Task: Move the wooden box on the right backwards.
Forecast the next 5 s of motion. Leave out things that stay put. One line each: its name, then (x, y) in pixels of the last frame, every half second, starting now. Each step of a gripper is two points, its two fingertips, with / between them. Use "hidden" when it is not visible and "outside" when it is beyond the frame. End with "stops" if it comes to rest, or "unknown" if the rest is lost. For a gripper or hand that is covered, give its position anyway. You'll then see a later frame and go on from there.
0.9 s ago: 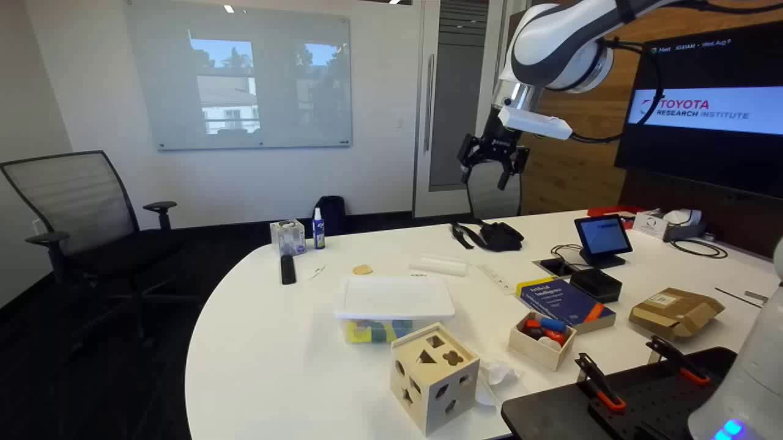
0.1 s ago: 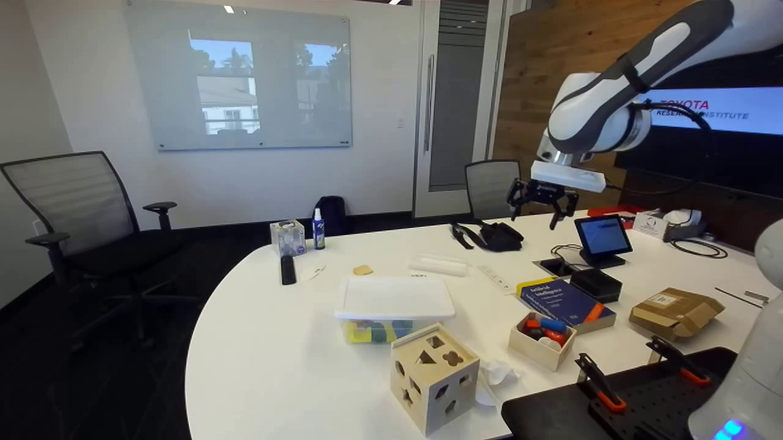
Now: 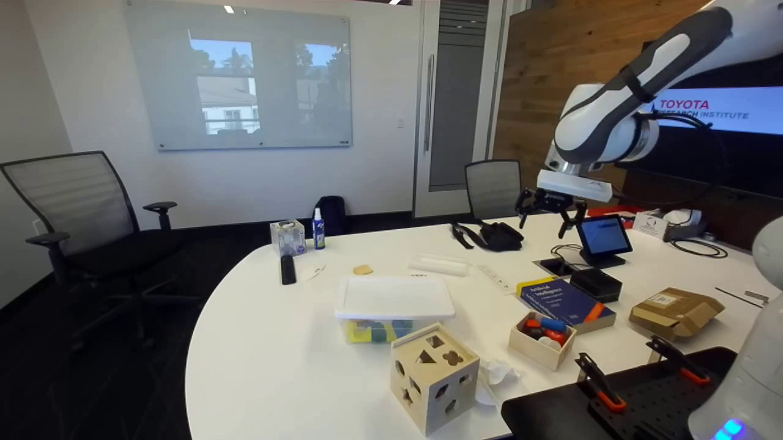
small wooden box of blocks: (542, 340) (542, 340) (542, 340) (542, 340) (542, 340) (542, 339) (540, 338) (537, 335) (523, 319) (509, 303) (496, 289)
gripper: (556, 235)/(521, 226) (585, 278)/(549, 266) (604, 313)/(567, 299) (599, 337)/(564, 320) (588, 346)/(554, 329) (586, 349)/(553, 333) (575, 352)/(551, 338) (563, 347)/(556, 343) (550, 335)/(548, 334) (532, 317)/(530, 316) (517, 294)/(515, 294)

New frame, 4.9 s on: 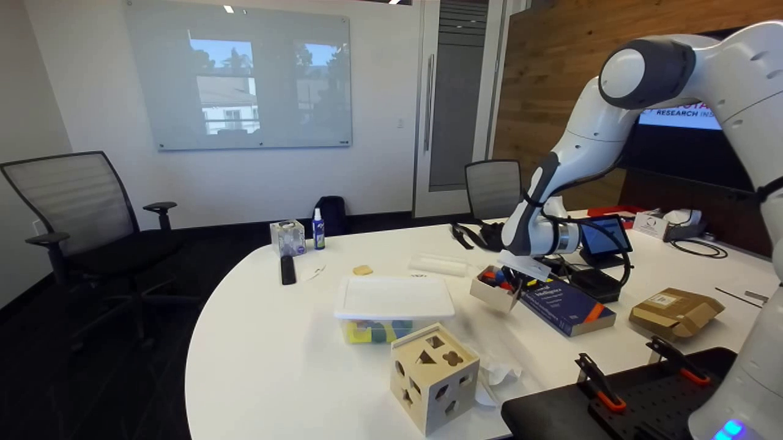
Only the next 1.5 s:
gripper: (518, 297)/(516, 296) (514, 299)/(512, 298) (511, 304)/(503, 301) (513, 290)/(491, 282)

